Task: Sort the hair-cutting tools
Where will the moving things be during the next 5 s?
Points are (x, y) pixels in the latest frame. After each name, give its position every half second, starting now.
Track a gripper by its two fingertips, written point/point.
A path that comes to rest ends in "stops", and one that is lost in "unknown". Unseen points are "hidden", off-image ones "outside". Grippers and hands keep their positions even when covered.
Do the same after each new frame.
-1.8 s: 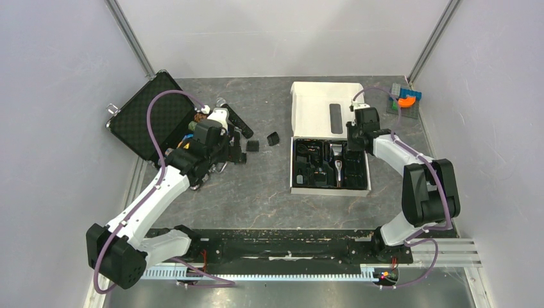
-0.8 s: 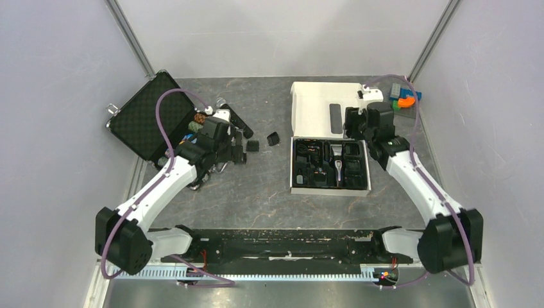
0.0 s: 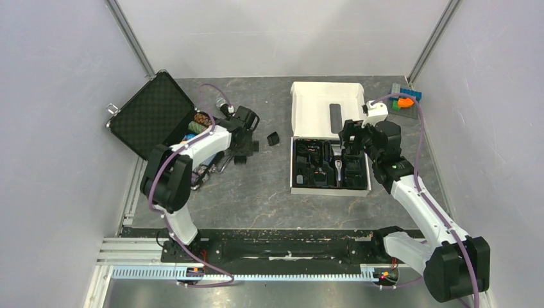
black clipper comb guard: (241, 158) (241, 158) (241, 156) (247, 147) (260, 142) (270, 142) (271, 142) (272, 141) (274, 141) (277, 145) (280, 152)
robot's left gripper: (234, 155)/(248, 155) (241, 156)/(250, 156) (246, 157)/(246, 157) (250, 137)/(250, 137) (271, 140)/(271, 140) (273, 133)/(273, 133) (275, 132)/(275, 132) (276, 132)/(276, 132) (276, 133)/(276, 133) (259, 134)/(268, 128) (272, 152)/(280, 146)
robot's right gripper: (340, 132)/(361, 129) (340, 132)/(361, 129) (338, 132)/(359, 129) (316, 140)/(331, 134) (276, 155)/(291, 141) (271, 152)/(289, 139) (272, 148)/(289, 138) (272, 144)/(288, 135) (277, 138)/(279, 137) (287, 151)/(287, 151) (285, 153)/(286, 153)

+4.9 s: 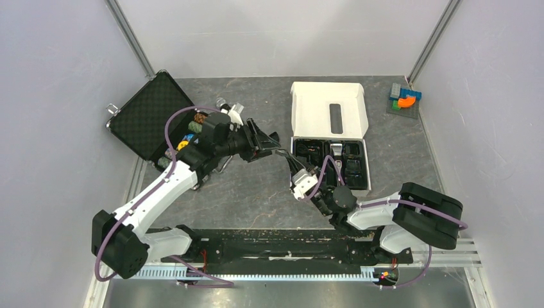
black clipper comb guard: (280, 151) (280, 153) (280, 153) (282, 154) (282, 151) (280, 150) (278, 146) (277, 143) (283, 138) (311, 138) (358, 158)
robot's left gripper: (272, 151)/(280, 145) (275, 154)/(281, 148) (276, 151)/(279, 147) (278, 149)/(278, 149) (279, 143)/(279, 143) (276, 143)/(276, 143) (271, 139)/(271, 139) (270, 136)/(270, 136) (269, 136)/(270, 135) (256, 140)/(261, 137) (222, 143)/(244, 140)
robot's right gripper: (286, 153)/(286, 153) (284, 153)/(284, 153) (284, 154)/(284, 154) (284, 156)/(287, 153) (284, 160)/(300, 145) (289, 145)/(301, 135) (285, 146)/(291, 141) (283, 145)/(285, 143) (286, 142)/(286, 142) (318, 137)/(318, 137) (355, 156)/(355, 156)

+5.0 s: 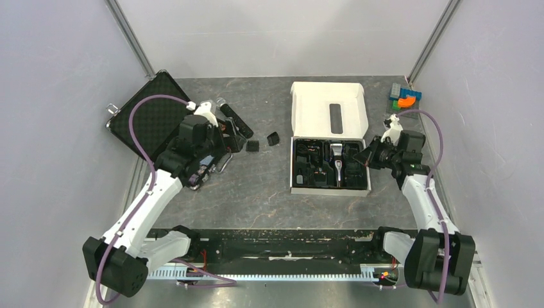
robot's left gripper: (222, 143)/(244, 140) (211, 145)/(237, 145) (210, 144)/(235, 144) (210, 144)/(236, 144) (214, 145)/(240, 146) (217, 145)/(242, 148) stops
robot's right gripper: (355, 156)/(355, 156) (359, 163)/(359, 163) (356, 162)/(356, 162) (359, 153)/(359, 153) (360, 158)/(360, 158) (358, 163)/(358, 163) (359, 162)/(365, 163) (352, 149)/(358, 149) (351, 157)/(352, 157) (343, 156)/(346, 155) (353, 148)/(366, 149)

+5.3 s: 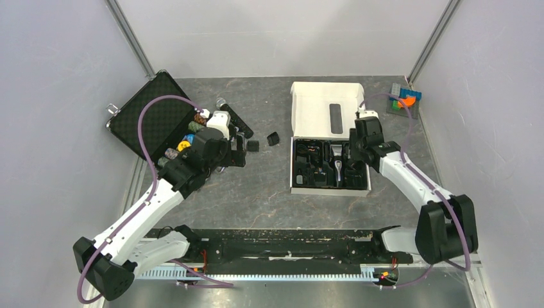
robot's right gripper: (353, 151)/(361, 152) (351, 154)/(357, 153) (347, 157)/(351, 155) (349, 144)/(358, 142) (354, 147)/(366, 145) (351, 154)/(364, 152) (350, 154)/(356, 153) (350, 155)/(354, 154) (350, 158)/(352, 158) (349, 151)/(355, 150) (351, 161)/(356, 160)

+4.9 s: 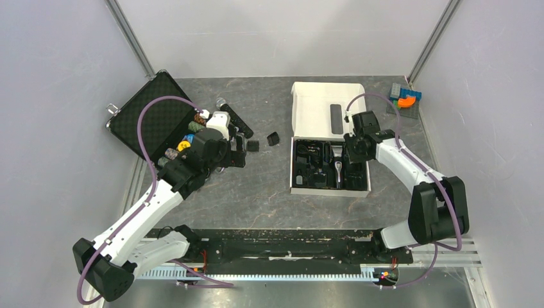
black clipper comb guard: (252, 145) (252, 145) (252, 145) (252, 145) (252, 145) (252, 146) (254, 147) (264, 150) (279, 165) (283, 169) (285, 166)
robot's left gripper: (220, 149)/(245, 152) (220, 149)/(245, 151) (222, 151)/(246, 153) (230, 151)/(254, 153) (239, 151)/(259, 153) (244, 148)/(261, 149) (247, 150)/(259, 151) (260, 149)/(271, 154) (275, 156)/(283, 167) (277, 161)/(283, 174) (279, 159)/(284, 172)
robot's right gripper: (352, 160)/(356, 159) (352, 162)/(356, 161) (348, 154)/(357, 152) (346, 142)/(370, 138) (349, 144)/(374, 140) (349, 144)/(374, 140) (346, 146)/(370, 141) (330, 146)/(348, 138) (309, 153)/(321, 148) (293, 154)/(300, 151) (286, 158)/(289, 157)

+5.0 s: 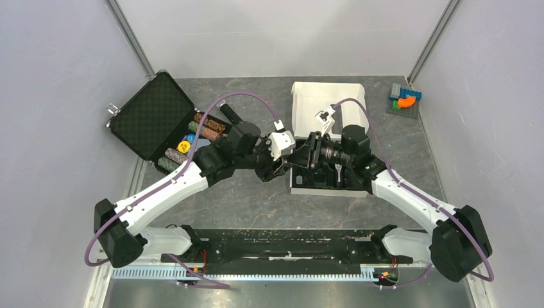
black clipper comb guard: (285, 166) (286, 163) (324, 156) (354, 167) (357, 174) (355, 177) stops
robot's left gripper: (279, 159)/(284, 172) (275, 154)/(284, 172) (255, 138)/(275, 156) (230, 130)/(255, 139) stops
robot's right gripper: (286, 158)/(289, 157) (288, 158)/(288, 158) (327, 152)/(327, 152) (358, 164)/(358, 164) (359, 171)/(359, 171) (358, 176)/(358, 176) (356, 179)/(361, 180) (363, 172)/(370, 174) (353, 179)/(360, 179) stops

